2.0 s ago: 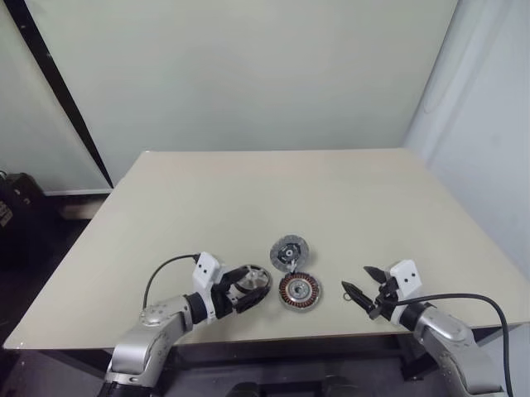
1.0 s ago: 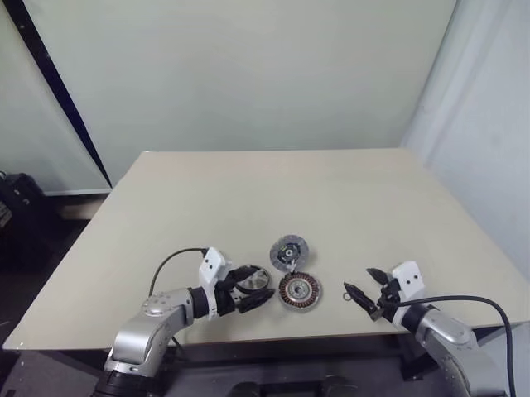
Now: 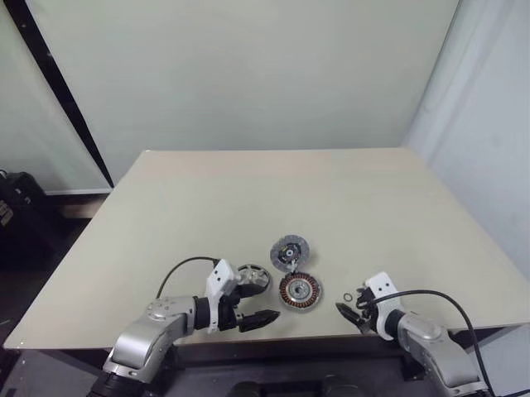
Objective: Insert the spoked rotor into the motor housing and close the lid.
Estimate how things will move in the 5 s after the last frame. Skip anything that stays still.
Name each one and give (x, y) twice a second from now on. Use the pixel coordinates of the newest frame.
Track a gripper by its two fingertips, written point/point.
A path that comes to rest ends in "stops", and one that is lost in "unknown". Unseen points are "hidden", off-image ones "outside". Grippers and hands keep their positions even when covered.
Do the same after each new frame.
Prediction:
small black ring washer: (348, 297) (348, 297) (344, 288) (315, 271) (299, 286) stops
left gripper: (265, 289)/(281, 313) (265, 289)/(280, 313) (264, 287)/(279, 311) (260, 281)/(276, 305) stops
right gripper: (335, 304)/(357, 289) (344, 299)/(353, 293) (340, 289)/(347, 285) (311, 275)/(319, 268) (296, 289)/(304, 282) (296, 289)/(303, 284) (296, 289)/(303, 284) (297, 290)/(304, 284) (293, 294)/(305, 281) (291, 285)/(302, 273) (295, 283)/(302, 276)

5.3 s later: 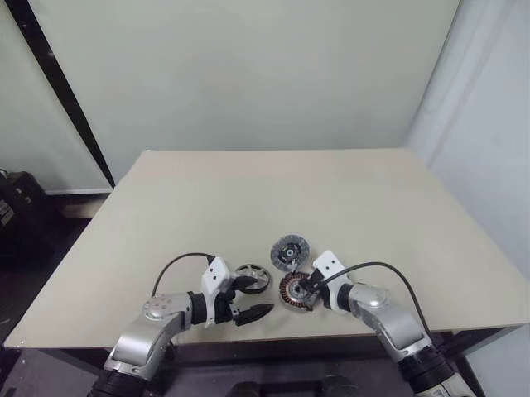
left gripper: (258, 280)/(274, 305) (260, 280)/(275, 305) (260, 281)/(276, 306) (261, 281)/(276, 306) (261, 281)/(277, 305) (261, 281)/(277, 305) (261, 281)/(277, 305) (261, 281)/(277, 306) (258, 277)/(276, 300) (241, 277)/(261, 288) (239, 276)/(252, 278)
right gripper: (298, 283)/(303, 280) (302, 284)/(306, 280) (302, 289)/(306, 285) (301, 290)/(306, 286) (293, 293)/(305, 279) (297, 287)/(305, 278) (299, 286)/(303, 281) (296, 289)/(301, 285) (298, 285)/(303, 281) (298, 284)/(310, 271) (300, 293)/(318, 269)

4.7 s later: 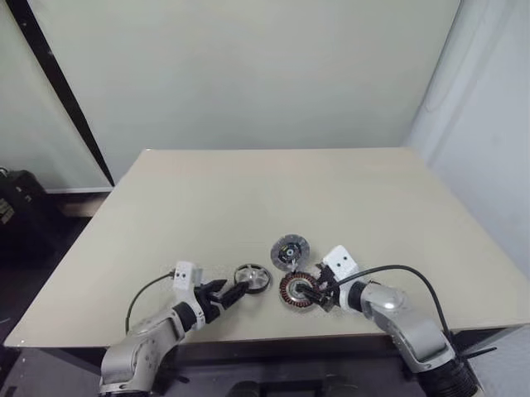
silver spoked rotor: (253, 280) (253, 280) (255, 279) (261, 278) (277, 280) (293, 281) (300, 283) (301, 285) (301, 285) (302, 286) (300, 282)
left gripper: (228, 280)/(249, 283) (248, 271)/(254, 274) (242, 273)/(246, 275) (247, 274)/(252, 275) (263, 275)/(268, 277) (280, 277)/(285, 279) (287, 277)/(291, 280) (288, 278)/(291, 281) (287, 277)/(291, 280) (290, 279)/(294, 282) (291, 273)/(295, 275)
right gripper: (296, 286)/(316, 265) (304, 299)/(320, 273) (311, 305)/(325, 278) (312, 305)/(328, 280) (314, 306)/(330, 282) (316, 307)/(333, 283) (317, 307)/(334, 284) stops

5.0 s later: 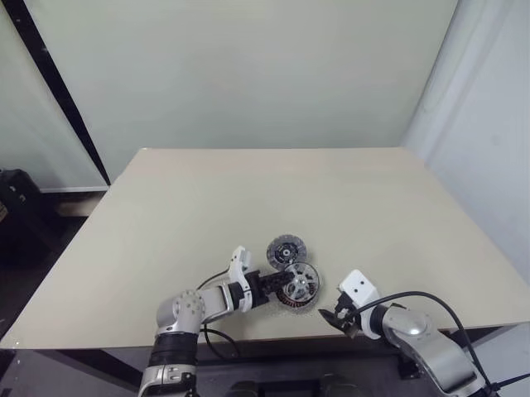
silver spoked rotor: (300, 282) (300, 282) (301, 281) (306, 282) (316, 279) (319, 275) (297, 280) (293, 284) (294, 286) (298, 290) (298, 291)
left gripper: (291, 273)/(295, 275) (292, 272)/(296, 275) (293, 272)/(296, 275) (300, 272)/(303, 275) (296, 272)/(299, 276) (270, 268)/(274, 271) (267, 266)/(271, 269) (263, 267)/(267, 270) (264, 269)/(268, 271) (266, 272)/(270, 274) (259, 279)/(272, 282)
right gripper: (318, 309)/(336, 287) (318, 309)/(336, 287) (317, 309)/(335, 286) (312, 306)/(332, 286) (303, 290)/(320, 282) (317, 287)/(323, 284) (298, 292)/(302, 289) (293, 292)/(297, 289) (293, 294)/(297, 291) (301, 297)/(306, 293) (313, 286)/(323, 280)

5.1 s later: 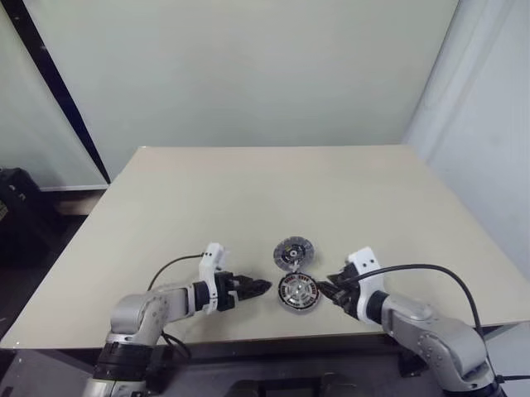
silver spoked rotor: (298, 291) (298, 291) (298, 291) (299, 291) (299, 290) (300, 289) (302, 286) (288, 291) stops
motor housing with copper coils: (299, 294) (299, 294) (299, 294) (299, 293) (300, 292) (301, 291) (302, 287) (288, 293) stops
round grey motor lid: (294, 254) (294, 254) (294, 254) (295, 254) (296, 253) (300, 253) (318, 254) (313, 264) (314, 270) stops
left gripper: (258, 280)/(272, 284) (257, 284)/(275, 298) (257, 284)/(275, 296) (257, 285)/(272, 296) (257, 287)/(267, 295) (259, 287)/(263, 290) (258, 285)/(262, 287) (255, 282)/(259, 284) (249, 278)/(254, 280) stops
right gripper: (316, 284)/(326, 276) (305, 288)/(311, 285) (304, 286)/(315, 275) (304, 306)/(319, 285) (307, 325)/(322, 300) (307, 318)/(336, 288) (301, 314)/(333, 281) (279, 314)/(301, 285) (267, 311)/(284, 283) (267, 297)/(281, 273) (281, 260)/(303, 241)

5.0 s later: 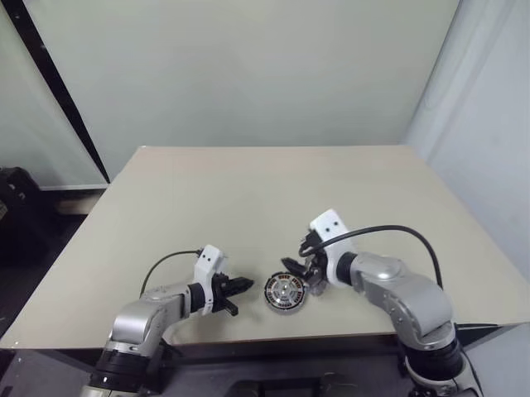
round grey motor lid: (316, 274) (316, 274) (289, 282) (285, 289) (285, 289) (285, 289) (283, 288) (283, 288) (282, 288) (281, 286) (279, 285)
left gripper: (250, 280)/(254, 282) (251, 280)/(255, 281) (250, 280)/(254, 282) (250, 282)/(254, 284) (251, 288)/(255, 291) (248, 293)/(252, 296) stops
right gripper: (281, 260)/(303, 241) (347, 266)/(351, 251) (290, 275)/(309, 261) (284, 280)/(301, 262) (290, 289)/(302, 260) (283, 303)/(291, 272) (278, 299)/(289, 272) (277, 298)/(290, 273) (276, 297)/(290, 273) (274, 295)/(289, 271) (272, 292)/(289, 270)

